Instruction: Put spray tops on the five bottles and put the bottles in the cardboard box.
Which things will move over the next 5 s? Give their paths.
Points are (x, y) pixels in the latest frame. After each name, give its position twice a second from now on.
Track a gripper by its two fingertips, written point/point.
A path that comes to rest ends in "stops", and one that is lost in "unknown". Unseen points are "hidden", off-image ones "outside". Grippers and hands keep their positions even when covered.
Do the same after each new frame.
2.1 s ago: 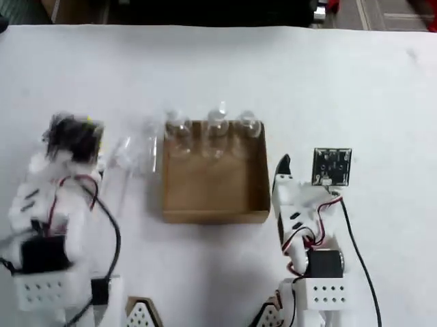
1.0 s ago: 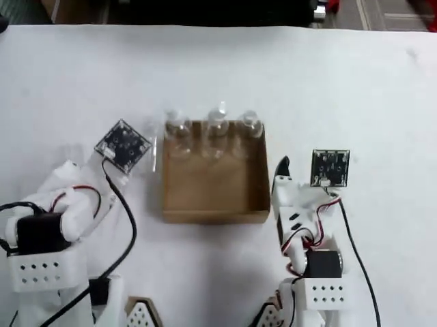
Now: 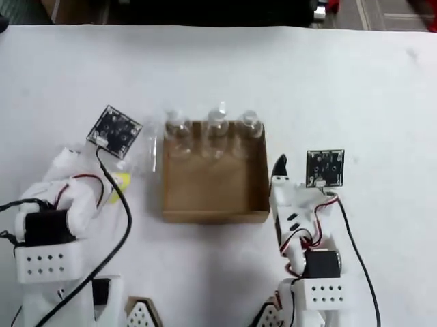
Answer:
white spray top with tube: (122, 158) (122, 158) (123, 156) (125, 155) (127, 153) (132, 149) (149, 150) (170, 157) (176, 161) (183, 161) (185, 160)
left gripper: (89, 151)/(129, 175) (104, 144)/(135, 171) (110, 146)/(134, 167) (116, 147)/(134, 163) (122, 149)/(134, 159) (124, 144)/(143, 154) (140, 143)/(162, 152) (164, 147)/(185, 156) (170, 151)/(190, 161) (175, 154)/(195, 166) (174, 155)/(195, 167)
right gripper: (284, 154)/(311, 155) (284, 154)/(311, 155) (284, 154)/(311, 155) (284, 153)/(311, 155) (284, 153)/(311, 155) (284, 152)/(311, 154) (283, 148)/(312, 148) (248, 161)/(278, 147) (185, 181)/(210, 152) (169, 161)/(190, 140) (174, 147)/(191, 136)

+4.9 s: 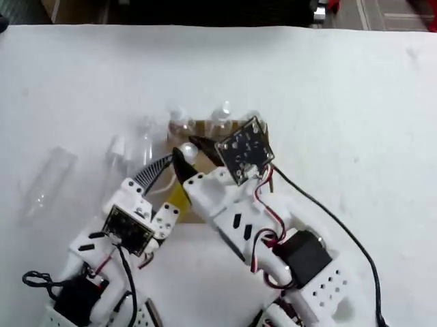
white spray top with tube: (184, 159) (186, 160) (187, 161) (186, 160) (184, 160) (185, 161) (207, 146) (253, 94) (260, 79) (254, 76) hidden
left gripper: (174, 155)/(195, 167) (175, 156)/(196, 168) (176, 157)/(197, 168) (175, 156)/(196, 167) (174, 155)/(195, 166) (173, 159)/(198, 176) (166, 169)/(198, 187) (98, 148)/(131, 146) (76, 140)/(108, 132) (69, 138)/(102, 129) (69, 138)/(102, 129)
right gripper: (174, 147)/(189, 137) (175, 149)/(197, 135) (176, 151)/(206, 132) (174, 152)/(197, 137) (171, 154)/(188, 141) (171, 158)/(186, 146) (193, 141)/(210, 130) (239, 84)/(259, 77) (247, 64)/(266, 60) (243, 58)/(262, 56) (238, 66)/(256, 63)

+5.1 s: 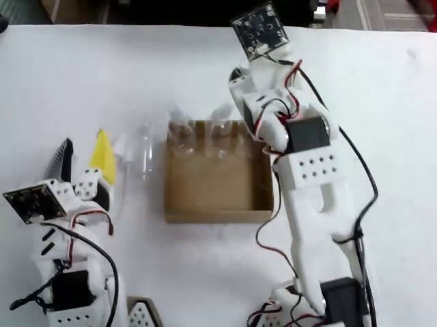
clear plastic bottle: (47, 184) (47, 184) (47, 184) (47, 184) (47, 184) (47, 184) (47, 184) (47, 184) (47, 184) (48, 185) (72, 191)
left gripper: (69, 138)/(102, 129) (69, 138)/(102, 129) (69, 138)/(102, 129) (69, 138)/(102, 128) (63, 139)/(75, 136) outside outside outside (24, 184)/(45, 204) (33, 185)/(52, 203) (59, 194)/(77, 208)
right gripper: (238, 67)/(255, 65) (239, 67)/(257, 65) (240, 68)/(258, 65) (273, 85)/(293, 82) (302, 136)/(313, 137) (306, 153)/(313, 154) (303, 159)/(309, 160) (300, 164)/(306, 165) stops

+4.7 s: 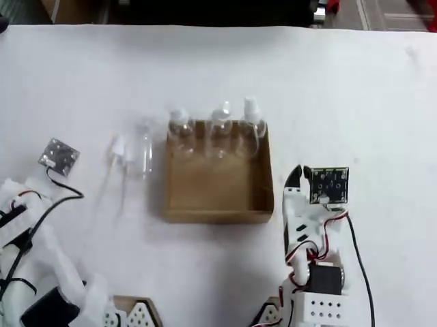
clear plastic bottle: (49, 185) (87, 194) hidden (79, 200) (79, 200) (79, 200) (79, 200) (79, 212) stops
left gripper: (39, 186)/(57, 202) (73, 200)/(90, 211) (87, 164)/(95, 170) (38, 141)/(49, 145) (7, 146)/(27, 157) (49, 143)/(69, 146) (57, 158)/(76, 159) (18, 183)/(36, 187) outside (27, 209)/(40, 231) (36, 215)/(46, 238)
right gripper: (300, 164)/(305, 166) (300, 164)/(305, 166) (291, 167)/(297, 167) (288, 168)/(294, 168) (288, 168)/(294, 168) (287, 170)/(294, 169) (283, 166)/(289, 166) stops

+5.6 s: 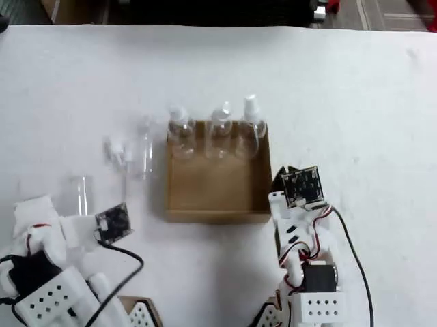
clear plastic bottle: (79, 212) (79, 212) (96, 204) (107, 202) (110, 200) (113, 198) (113, 199) (104, 212) (97, 222) (95, 223) (93, 224)
white spray top with tube: (119, 157) (119, 157) (119, 157) (114, 159) (114, 159) (114, 159) (112, 159) (103, 158) (95, 158) (91, 159) (87, 161)
white spray top with tube: (127, 167) (127, 167) (127, 167) (127, 166) (127, 166) (127, 166) (126, 165) (119, 159) (113, 155) (111, 155) (108, 154)
left gripper: (46, 222)/(54, 247) (52, 239)/(60, 260) (83, 220)/(94, 245) (109, 171)/(122, 198) (117, 179)/(130, 211) (125, 187)/(139, 224) (126, 187)/(142, 228) (99, 160)/(122, 193) (75, 140)/(103, 166) (58, 146)/(84, 170) (41, 152)/(65, 174)

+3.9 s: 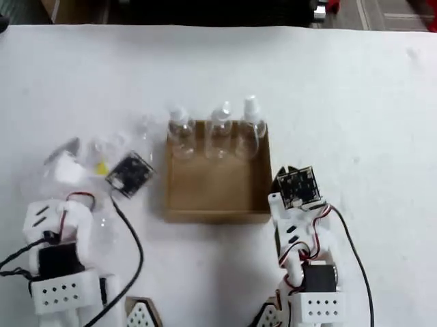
clear plastic bottle: (97, 222) (95, 223) (94, 224) (92, 225) (92, 225) (92, 225) (92, 225) (94, 222) (94, 219) (100, 206) (117, 189)
white spray top with tube: (96, 158) (92, 159) (87, 160) (83, 161) stops
left gripper: (78, 138)/(106, 165) (61, 145)/(88, 169) (45, 151)/(69, 173) (28, 157)/(51, 177) (54, 200)/(63, 230) (71, 204)/(74, 240) (86, 198)/(85, 238) (93, 197)/(90, 235) (94, 200)/(91, 231) (98, 190)/(97, 219) (114, 172)/(130, 203)

